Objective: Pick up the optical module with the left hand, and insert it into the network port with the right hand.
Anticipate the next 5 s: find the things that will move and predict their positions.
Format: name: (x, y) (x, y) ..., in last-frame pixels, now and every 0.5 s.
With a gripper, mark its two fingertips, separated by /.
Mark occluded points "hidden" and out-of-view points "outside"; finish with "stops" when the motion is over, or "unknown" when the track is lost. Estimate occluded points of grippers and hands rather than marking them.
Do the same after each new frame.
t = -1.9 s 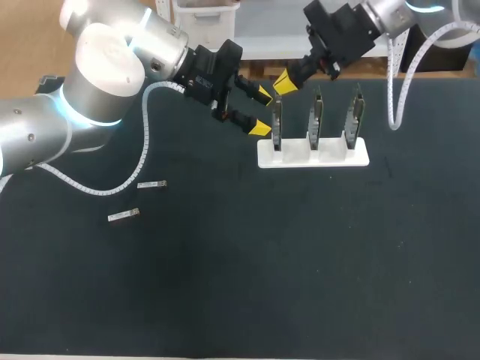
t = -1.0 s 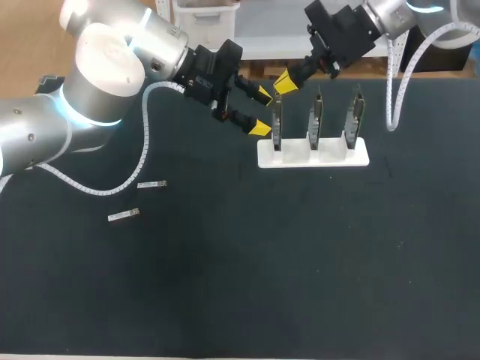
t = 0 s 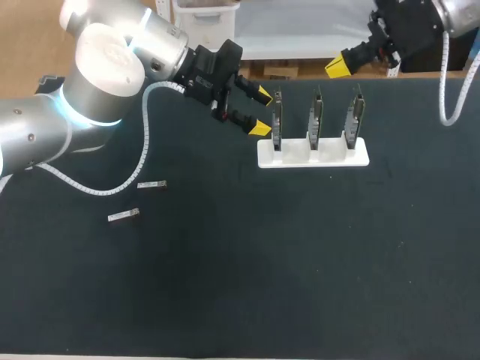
robot's left gripper: (269, 103)/(267, 131) (269, 103)/(267, 131) (269, 103)/(267, 131) (269, 103)/(267, 131) (269, 103)/(267, 131) (269, 102)/(267, 130) (246, 102)/(244, 130) (200, 110)/(197, 140) (157, 130)/(153, 163) (144, 146)/(142, 182) (141, 156)/(141, 189)
robot's right gripper: (328, 74)/(328, 73) (334, 84)/(334, 84) (333, 87)/(333, 87) (333, 89)/(333, 89) (335, 93)/(333, 86) (337, 101)/(330, 79) stops

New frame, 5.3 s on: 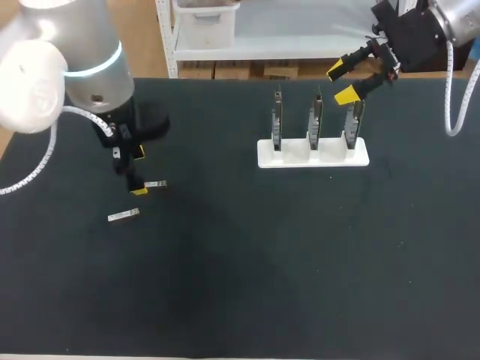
robot's left gripper: (139, 159)/(140, 191) (140, 165)/(141, 199) (139, 168)/(140, 202) (141, 168)/(142, 201) (140, 172)/(140, 205) (141, 181)/(141, 199) (141, 188)/(141, 188) (141, 181)/(141, 193) (142, 169)/(141, 201) (141, 171)/(140, 204) (141, 185)/(141, 195)

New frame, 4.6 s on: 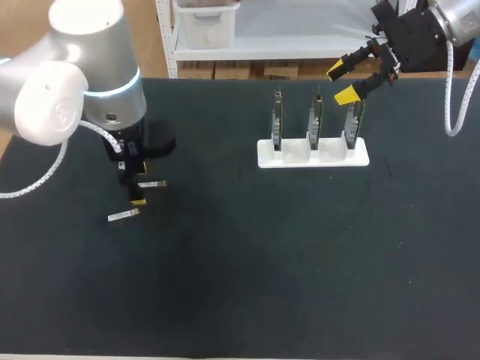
small silver optical module: (151, 184) (154, 185) (162, 164) (178, 109) (217, 57) (262, 42) (292, 46) (311, 59) (320, 65) (322, 65) (324, 64)
robot's left gripper: (140, 174)/(140, 202) (141, 188)/(141, 193) (147, 179)/(148, 183) (168, 122)/(170, 126) (210, 64)/(213, 67) (259, 52)/(261, 55) (291, 57)/(292, 61) (311, 73)/(312, 76) (319, 76)/(319, 80) (324, 78)/(325, 81) (324, 75)/(325, 79)

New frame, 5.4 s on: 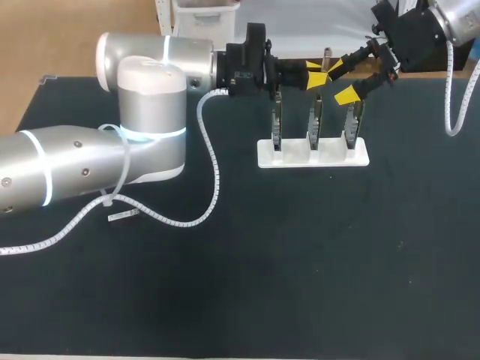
robot's left gripper: (324, 74)/(324, 78) (324, 77)/(325, 81) (324, 77)/(325, 81) (324, 77)/(325, 81) (324, 77)/(325, 81) (324, 77)/(325, 81) (324, 77)/(325, 81) (325, 78)/(326, 82) (323, 73)/(326, 86) (311, 71)/(318, 97) (304, 81)/(308, 112)
robot's right gripper: (338, 101)/(330, 79) (338, 101)/(330, 79) (341, 91)/(336, 69) (340, 81)/(334, 56) (335, 75)/(328, 50) (331, 75)/(322, 50) (328, 72)/(322, 52) (325, 65)/(323, 61) stops

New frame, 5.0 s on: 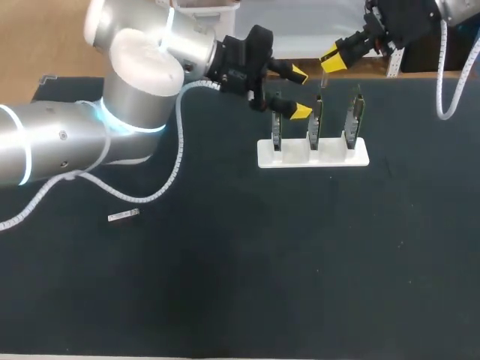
small silver optical module: (325, 73) (326, 74) (327, 74) (328, 74) (327, 74) (325, 75) (322, 79) (320, 83) stops
robot's left gripper: (304, 81)/(308, 112) (302, 87)/(306, 116) (303, 92)/(306, 121) (303, 94)/(306, 123) stops
robot's right gripper: (324, 68)/(323, 65) (325, 69)/(324, 65) (326, 70)/(325, 66) (326, 69)/(325, 65) (327, 69)/(326, 65) (326, 69)/(325, 65) (321, 74)/(320, 70) (319, 78)/(317, 74) stops

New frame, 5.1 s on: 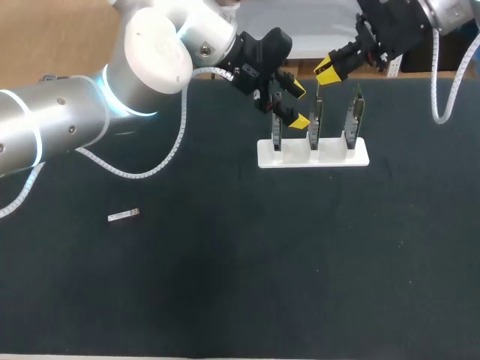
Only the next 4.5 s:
robot's right gripper: (319, 80)/(318, 76) (319, 81)/(318, 77) (319, 79)/(318, 75) (319, 81)/(317, 76) (318, 80)/(316, 76) (318, 85)/(317, 80) (318, 87)/(317, 83) (318, 85)/(312, 64) (322, 74)/(316, 54) (318, 69)/(318, 69)

